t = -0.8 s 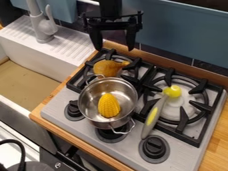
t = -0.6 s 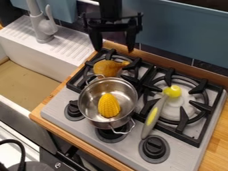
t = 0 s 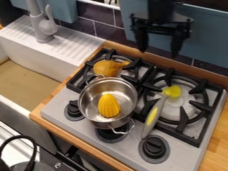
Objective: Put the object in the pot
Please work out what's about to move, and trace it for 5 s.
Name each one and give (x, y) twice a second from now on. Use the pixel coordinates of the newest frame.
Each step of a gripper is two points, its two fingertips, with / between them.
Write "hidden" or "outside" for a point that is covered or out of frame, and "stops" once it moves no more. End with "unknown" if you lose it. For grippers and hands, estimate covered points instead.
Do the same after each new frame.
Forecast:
yellow spoon with grey handle: (159, 109) (159, 109) (159, 109) (159, 109) (159, 109) (159, 109) (160, 110) (165, 106) (169, 94) (172, 80) (153, 84)
black robot gripper: (142, 51)/(174, 57) (150, 72)/(182, 80) (148, 82)/(180, 93) (148, 87)/(181, 98) (149, 94)/(181, 104) (148, 100)/(180, 111) (155, 104)/(173, 111) (163, 101)/(174, 105) (164, 88)/(177, 90) (165, 73)/(178, 73) (146, 77)/(158, 75)

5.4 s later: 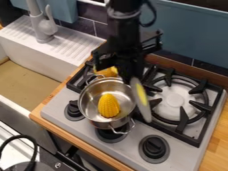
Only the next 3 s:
yellow spoon with grey handle: (134, 90) (130, 99) (127, 108) (123, 109) (120, 106) (122, 106) (125, 108)
black robot gripper: (127, 84)/(138, 80) (123, 94)/(135, 90) (120, 103)/(133, 100) (116, 105)/(129, 101) (114, 102)/(125, 99) (109, 99)/(129, 94) (102, 95)/(135, 89)

